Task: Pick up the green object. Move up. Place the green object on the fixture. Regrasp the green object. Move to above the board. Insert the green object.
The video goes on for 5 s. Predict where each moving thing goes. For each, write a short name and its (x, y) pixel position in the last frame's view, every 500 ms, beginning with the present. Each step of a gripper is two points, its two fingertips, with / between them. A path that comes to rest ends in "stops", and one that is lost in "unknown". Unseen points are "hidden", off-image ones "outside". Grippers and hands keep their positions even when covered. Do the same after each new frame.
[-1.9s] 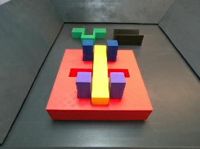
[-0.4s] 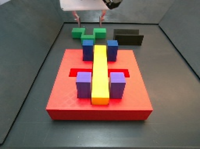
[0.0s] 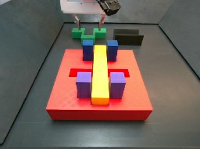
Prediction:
green arch-shaped block: (89, 35) (89, 35) (89, 35) (89, 35) (90, 35) (91, 35) (91, 35) (91, 27) (100, 18) (112, 12) (121, 9)
gripper: (99, 29)/(80, 29) (98, 33)/(79, 32) (98, 37)/(79, 36) (94, 40)/(83, 40) (94, 40)/(86, 40) (94, 40)/(86, 40) (94, 40)/(86, 39) (94, 29)/(85, 29) (106, 20)/(97, 20) (118, 12)/(109, 12) (127, 9)/(117, 8)

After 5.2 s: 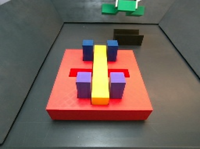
green arch-shaped block: (124, 8) (130, 16) (139, 20) (134, 24) (130, 30) stops
gripper: (131, 8)/(120, 7) (138, 15)/(128, 14) (147, 20)/(137, 21) (141, 25)/(131, 25) (136, 31)/(127, 31) (139, 31)/(123, 31) (141, 31)/(121, 31) (146, 18)/(125, 19) (144, 10)/(122, 9) (143, 9)/(121, 6) (140, 4)/(118, 2)

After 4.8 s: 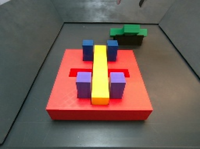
gripper: (140, 5)/(118, 3) (148, 1)/outside (165, 3)/(139, 10) outside/(149, 11) (165, 8)/(141, 19) (159, 9)/(135, 14) (154, 20)/(131, 19) (147, 21)/(126, 20) (142, 23)/(121, 23) (141, 27)/(121, 27) (141, 31)/(122, 31)

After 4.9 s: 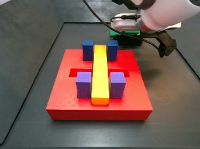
green arch-shaped block: (129, 31) (129, 31) (130, 31) (130, 30) (131, 25) (133, 19) hidden hidden hidden hidden hidden
gripper: (141, 31)/(122, 31) (141, 31)/(122, 31) (136, 30)/(128, 30) (136, 30)/(128, 30) (136, 30)/(128, 30) (138, 25)/(129, 25) outside outside outside outside outside

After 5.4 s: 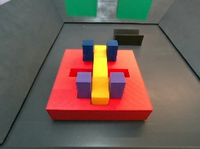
green arch-shaped block: (108, 2) (102, 25) (98, 36) (97, 37) (96, 39) (97, 41) (100, 44) (98, 48) (98, 50) (99, 53) (99, 56)
gripper: outside (110, 17)/(92, 16) (100, 42)/(84, 41) (104, 42)/(87, 42) (103, 32)/(85, 32) (107, 34)/(90, 35) (107, 36)/(90, 37) (105, 40)/(89, 41) (104, 42)/(88, 42) (108, 46)/(92, 47) (107, 50)/(91, 50)

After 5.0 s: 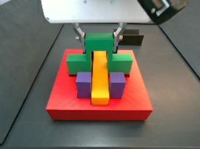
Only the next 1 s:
green arch-shaped block: (99, 56) (99, 58) (100, 62)
gripper: (107, 50)/(91, 50) (105, 52)/(90, 52) (108, 56)/(93, 55)

